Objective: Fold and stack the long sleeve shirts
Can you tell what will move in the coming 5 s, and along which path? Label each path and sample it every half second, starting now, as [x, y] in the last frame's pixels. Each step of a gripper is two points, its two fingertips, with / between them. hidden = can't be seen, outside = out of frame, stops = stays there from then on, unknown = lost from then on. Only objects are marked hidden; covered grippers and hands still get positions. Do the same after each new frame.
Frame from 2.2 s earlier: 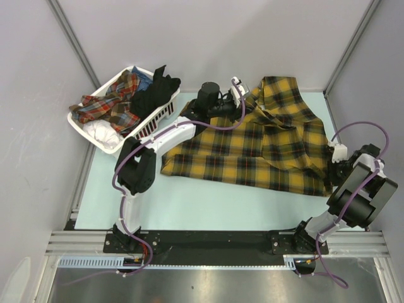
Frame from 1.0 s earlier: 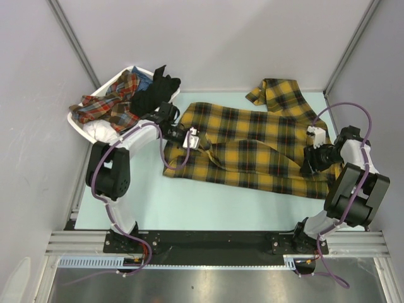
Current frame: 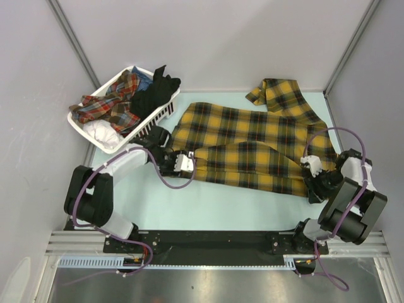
yellow plaid long sleeve shirt: [259, 146] [259, 146] [251, 156] [247, 158] [247, 158] [247, 158] [247, 159] [249, 166] [251, 170] stops
robot's left gripper: [180, 165]/[178, 176] [173, 177]/[173, 177] [166, 197]/[166, 197] [166, 200]/[162, 208] [168, 197]/[164, 206] [168, 196]/[165, 203] [167, 198]/[166, 201] [164, 204]/[164, 204] [183, 151]/[178, 174] [195, 87]/[203, 104] [195, 100]/[199, 115]
robot's right gripper: [309, 201]/[316, 196] [312, 201]/[312, 201] [316, 225]/[316, 225] [324, 203]/[331, 195] [319, 203]/[327, 199] [331, 197]/[338, 195] [325, 198]/[326, 198] [329, 220]/[329, 220] [331, 179]/[340, 173] [305, 123]/[320, 120] [294, 119]/[302, 118]

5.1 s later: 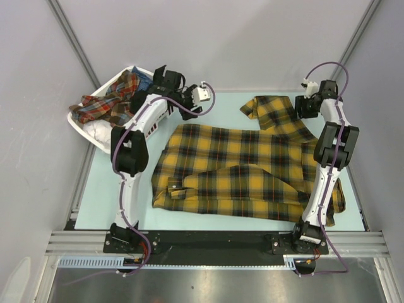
yellow plaid long sleeve shirt: [251, 170] [251, 170] [251, 170] [251, 170] [251, 169] [251, 169] [252, 169] [252, 169] [251, 174] [249, 180] [247, 183]
robot's left gripper: [195, 104]/[198, 117] [193, 119]/[193, 128] [188, 120]/[188, 127] [188, 123]/[188, 123] [186, 116]/[186, 125] [187, 124]/[186, 130] [186, 129]/[186, 129] [182, 127]/[182, 127] [177, 139]/[177, 139] [175, 155]/[175, 155] [173, 165]/[172, 168]
robot's right gripper: [293, 118]/[302, 117] [295, 120]/[302, 119] [295, 117]/[297, 116] [293, 116]/[293, 116] [299, 103]/[299, 103] [296, 106]/[296, 106] [296, 107]/[296, 107] [307, 107]/[307, 107] [314, 125]/[314, 125] [313, 152]/[313, 152] [300, 179]/[300, 179]

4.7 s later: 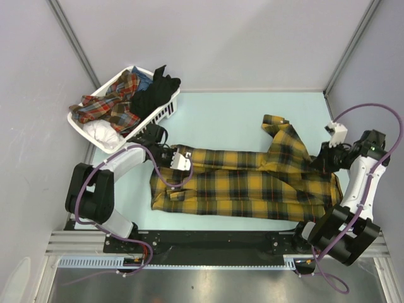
robot's left gripper: [174, 162]/[174, 162] [172, 163]/[170, 171] [180, 124]/[182, 145] [176, 115]/[183, 135] [174, 119]/[182, 138] [178, 103]/[189, 121] [205, 97]/[208, 122] [236, 111]/[234, 133] [241, 127]/[241, 127] [237, 140]/[237, 140] [238, 146]/[238, 146]
robot's right gripper: [311, 165]/[311, 165] [298, 182]/[300, 181] [293, 146]/[306, 141] [268, 115]/[283, 113] [265, 123]/[275, 122] [263, 115]/[263, 115] [246, 106]/[246, 106] [243, 126]/[243, 126] [245, 148]/[247, 127] [250, 152]/[254, 130] [238, 155]/[237, 145]

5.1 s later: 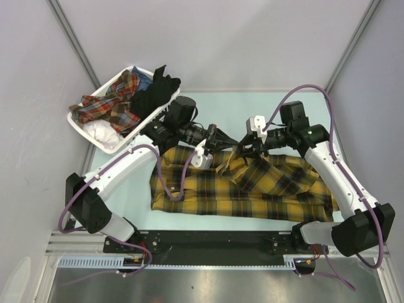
robot's left gripper: [238, 146]/[238, 146] [207, 121]/[209, 148] [217, 138]/[220, 164] [224, 130]/[231, 150] [221, 130]/[228, 145] [231, 154]/[231, 154] [237, 181]/[237, 181] [238, 206]/[238, 206] [238, 196]/[238, 196] [204, 155]/[204, 155] [193, 157]/[193, 157]
robot's right gripper: [237, 154]/[236, 147] [241, 141]/[241, 141] [241, 133]/[241, 133] [237, 135]/[237, 135] [237, 135]/[237, 135] [252, 143]/[260, 126] [299, 137]/[314, 124] [288, 158]/[291, 157] [288, 174]/[292, 174] [283, 177]/[288, 176] [292, 165]/[297, 164]

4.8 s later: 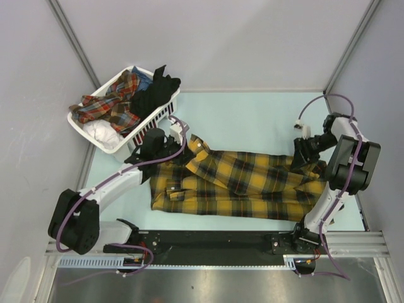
robot's left gripper: [196, 155]/[196, 155] [180, 173]/[186, 175] [186, 151]/[195, 160] [185, 167]/[192, 175] [178, 147]/[187, 157] [182, 140]/[189, 151] [184, 141]/[191, 152] [183, 144]/[190, 155] [179, 143]/[187, 154] [177, 144]/[184, 154] [177, 134]/[182, 146]
robot's right gripper: [291, 168]/[296, 168] [293, 169]/[299, 168] [288, 177]/[294, 174] [290, 185]/[296, 183] [282, 148]/[287, 144] [280, 142]/[286, 138] [304, 151]/[312, 151] [311, 151]/[317, 154] [317, 161]/[317, 161] [320, 169]/[320, 169] [314, 148]/[323, 147]

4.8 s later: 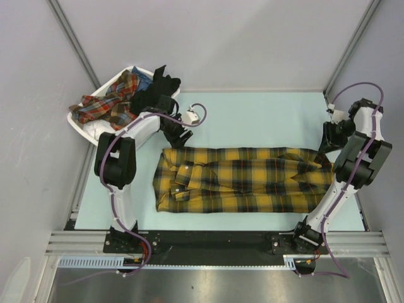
yellow plaid long sleeve shirt: [246, 181] [246, 181] [246, 178] [239, 164] [234, 156] [233, 156] [232, 157] [229, 175] [229, 175] [231, 163] [231, 163]
robot's left gripper: [177, 137]/[183, 148] [175, 139]/[180, 151] [174, 149]/[175, 151] [171, 156]/[171, 156] [166, 171]/[166, 171] [170, 143]/[175, 149] [178, 160]/[180, 162] [179, 201]/[179, 202] [175, 179]/[178, 181] [180, 165]/[184, 167] [192, 172]/[195, 174]
robot's right gripper: [319, 152]/[325, 152] [310, 150]/[318, 146] [310, 155]/[310, 155] [294, 116]/[294, 116] [254, 97]/[259, 88] [294, 76]/[315, 66] [300, 140]/[315, 146] [291, 140]/[301, 145] [272, 134]/[272, 134] [263, 116]/[263, 116] [267, 115]/[275, 116]

